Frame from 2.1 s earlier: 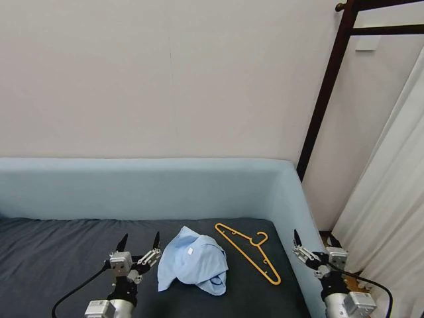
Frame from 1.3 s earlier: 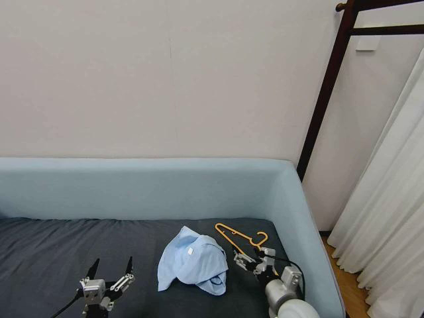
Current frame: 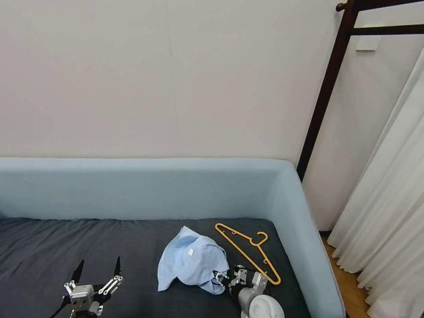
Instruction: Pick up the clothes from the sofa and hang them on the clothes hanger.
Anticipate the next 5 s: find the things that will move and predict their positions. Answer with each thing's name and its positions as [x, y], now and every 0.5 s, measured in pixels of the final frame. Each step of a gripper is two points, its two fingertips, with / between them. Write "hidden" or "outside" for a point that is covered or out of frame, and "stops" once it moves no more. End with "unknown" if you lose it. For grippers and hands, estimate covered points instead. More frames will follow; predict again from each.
light blue shirt: [193, 260] [193, 258] [195, 252] [200, 241] [214, 205] [217, 240] [219, 265] [219, 266] [219, 266] [219, 266] [220, 262]
left gripper: [83, 259]/[119, 256] [89, 260]/[124, 257] [86, 261]/[121, 259] [84, 262]/[120, 259] [86, 260]/[122, 257] [88, 259]/[123, 256] [88, 258]/[123, 255] [80, 260]/[117, 257] [76, 266]/[113, 260] [80, 265]/[117, 260] [80, 265]/[117, 260]
right gripper: [213, 271]/[229, 268] [221, 264]/[224, 264] [214, 207]/[217, 208] [210, 149]/[213, 150] [221, 91]/[224, 91] [228, 154]/[231, 154] [241, 234]/[248, 230] [213, 246]/[233, 234] [207, 246]/[221, 235] [216, 242]/[222, 238] [223, 220]/[226, 219]

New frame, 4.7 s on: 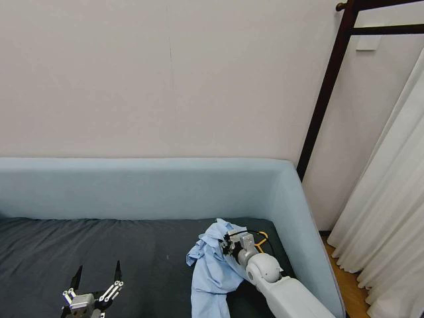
light blue shirt: [219, 266] [221, 260] [216, 226] [222, 156] [214, 198] [207, 245] [207, 260] stops
left gripper: [82, 265]/[119, 260] [78, 265]/[116, 260] [75, 261]/[114, 256] [72, 256]/[111, 250] [76, 254]/[114, 248] [79, 252]/[115, 246] [68, 256]/[104, 251] [58, 263]/[95, 257] [53, 267]/[92, 261] [54, 269]/[93, 262] [59, 267]/[97, 260]
right gripper: [219, 240]/[222, 238] [226, 207]/[229, 205] [218, 137]/[222, 136] [227, 47]/[230, 46] [208, 146]/[212, 144] [197, 263]/[201, 259] [180, 286]/[195, 275] [180, 268]/[197, 256] [199, 256]/[208, 249] [217, 244]/[220, 241] [228, 241]/[235, 238]

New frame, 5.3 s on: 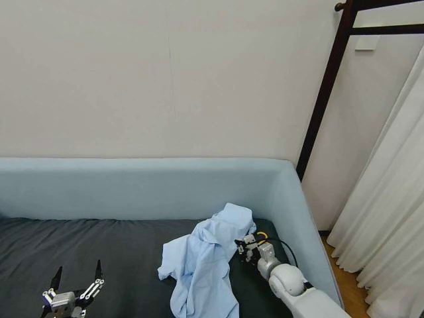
light blue shirt: [207, 262] [207, 262] [207, 262] [207, 262] [215, 263] [228, 266] stops
left gripper: [62, 266]/[99, 259] [53, 270]/[92, 262] [45, 273]/[85, 265] [45, 273]/[86, 265] [60, 268]/[99, 261] [80, 263]/[115, 257] [58, 269]/[95, 262] [48, 272]/[88, 264] stops
right gripper: [235, 241]/[243, 238] [223, 244]/[232, 240] [212, 247]/[221, 242] [213, 246]/[218, 243] [240, 261]/[243, 259] [277, 288]/[280, 286] [225, 250]/[238, 247] [215, 237]/[232, 237] [214, 236]/[226, 236] [213, 236]/[220, 235] [211, 235]/[215, 234]

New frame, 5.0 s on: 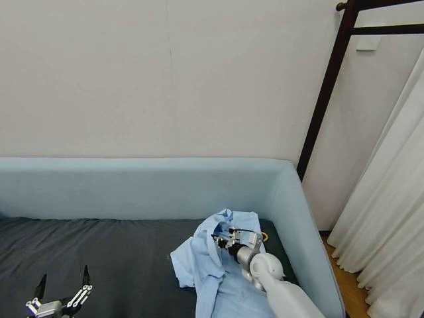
light blue shirt: [227, 267] [235, 240] [219, 176] [214, 244] [209, 270] [204, 265] [203, 264] [203, 264] [203, 265] [203, 265] [198, 266]
left gripper: [46, 274]/[86, 265] [50, 269]/[89, 260] [48, 260]/[88, 252] [97, 233]/[131, 238] [153, 238]/[183, 250] [167, 244]/[196, 252] [171, 238]/[197, 251] [176, 233]/[199, 246] [170, 234]/[185, 242] [165, 236]/[170, 239] [152, 231]/[155, 232]
right gripper: [211, 235]/[215, 234] [211, 146]/[215, 145] [241, 48]/[246, 47] [214, 149]/[217, 148] [190, 200]/[194, 198] [179, 199]/[183, 197] [178, 198]/[182, 197] [178, 197]/[182, 195] [178, 199]/[182, 197] [178, 202]/[182, 200] [186, 222]/[197, 220]

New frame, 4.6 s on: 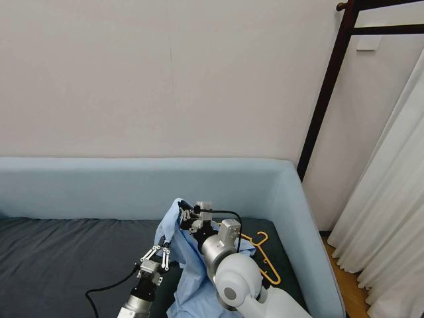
light blue shirt: [203, 266] [196, 266] [192, 266] [191, 265] [190, 263] [191, 257] [179, 234] [170, 222] [168, 222] [166, 222] [168, 237]
left gripper: [164, 236]/[167, 238] [149, 230]/[152, 231] [140, 225]/[144, 226] [138, 222]/[142, 223] [137, 219]/[141, 219] [133, 214]/[138, 215] [119, 187]/[124, 188] [106, 171]/[110, 171] [96, 170]/[101, 170] [86, 169]/[92, 169] [93, 180]/[99, 180]
right gripper: [178, 202]/[182, 200] [188, 226]/[200, 225] [189, 245]/[209, 238] [184, 248]/[205, 237] [191, 241]/[203, 236] [202, 219]/[207, 217] [207, 174]/[211, 171] [209, 148]/[212, 144] [212, 140]/[214, 137] [214, 133]/[215, 129] [213, 155]/[214, 151]

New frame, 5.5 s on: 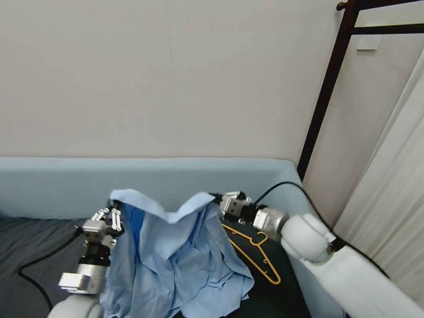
light blue shirt: [174, 262] [174, 265] [172, 267] [170, 270] [170, 270] [169, 268] stops
orange plastic clothes hanger: [250, 252] [250, 252] [250, 252] [250, 252] [252, 252] [241, 220] [203, 231] [181, 240] [176, 237] [174, 231] [172, 226]
left gripper: [113, 199]/[117, 200] [113, 204]/[117, 207] [113, 203]/[117, 206] [113, 203]/[117, 205] [113, 201]/[117, 204] [114, 197]/[117, 200] [105, 191]/[109, 194] [105, 192]/[108, 195] [112, 199]/[115, 202] [120, 208]/[124, 210] [128, 216]/[132, 218]
right gripper: [209, 197]/[211, 193] [250, 237]/[254, 229] [255, 249]/[261, 241] [260, 261]/[268, 254] [267, 259]/[270, 256] [262, 225]/[264, 222] [236, 236]/[239, 232] [216, 244]/[219, 241] [208, 240]/[212, 237] [204, 234]/[207, 231] [199, 227]/[203, 225]

